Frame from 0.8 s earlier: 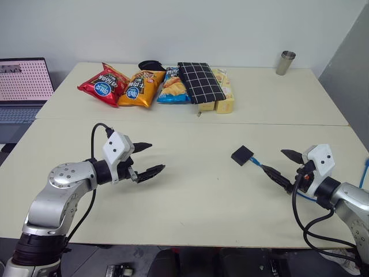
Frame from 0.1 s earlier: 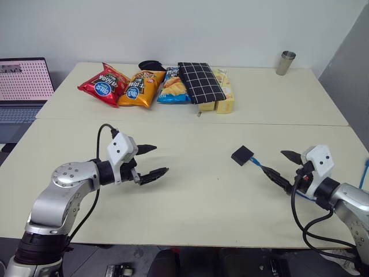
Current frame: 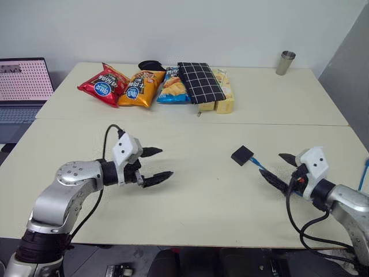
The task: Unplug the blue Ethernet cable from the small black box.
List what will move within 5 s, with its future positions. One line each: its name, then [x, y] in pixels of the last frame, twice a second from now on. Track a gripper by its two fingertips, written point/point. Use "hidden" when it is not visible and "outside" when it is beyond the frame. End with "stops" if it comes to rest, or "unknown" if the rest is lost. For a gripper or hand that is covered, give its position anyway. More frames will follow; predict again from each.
small black box: [242, 155] [237, 157] [233, 159] [217, 159] [199, 159] [195, 158] [195, 163] [193, 170] [192, 173] [191, 175] [189, 180]
blue Ethernet cable: [316, 193] [313, 191] [309, 188] [297, 177] [282, 169] [278, 166] [278, 167] [277, 172] [277, 173] [276, 175] [277, 181]
left gripper: [163, 150]/[174, 173] [171, 154]/[180, 176] [179, 157]/[187, 180] [186, 160]/[193, 180] [196, 157]/[199, 170] [197, 159]/[200, 166] [198, 163]/[199, 169] [195, 170]/[196, 178] [194, 173]/[194, 181] [192, 176]/[193, 184] [190, 180]/[191, 188]
right gripper: [278, 154]/[259, 169] [265, 156]/[252, 167] [251, 157]/[245, 164] [229, 153]/[228, 158] [212, 150]/[212, 155] [207, 148]/[208, 154] [212, 154]/[211, 168] [210, 159]/[208, 172] [206, 163]/[204, 175] [203, 169]/[201, 177] [207, 174]/[205, 180]

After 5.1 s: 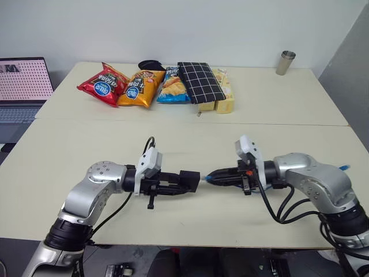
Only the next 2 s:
small black box: [189, 181] [180, 172] [165, 154] [150, 136] [149, 138]
blue Ethernet cable: [277, 182] [302, 174] [301, 172] stops
left gripper: [190, 181]/[190, 189] [181, 172]/[182, 178] [164, 152]/[168, 157] [147, 132]/[155, 136] [134, 144]/[152, 152]
right gripper: [208, 175]/[206, 181] [245, 134]/[243, 137] [234, 136]/[229, 147] [223, 137]/[214, 156] [223, 139]/[215, 158]

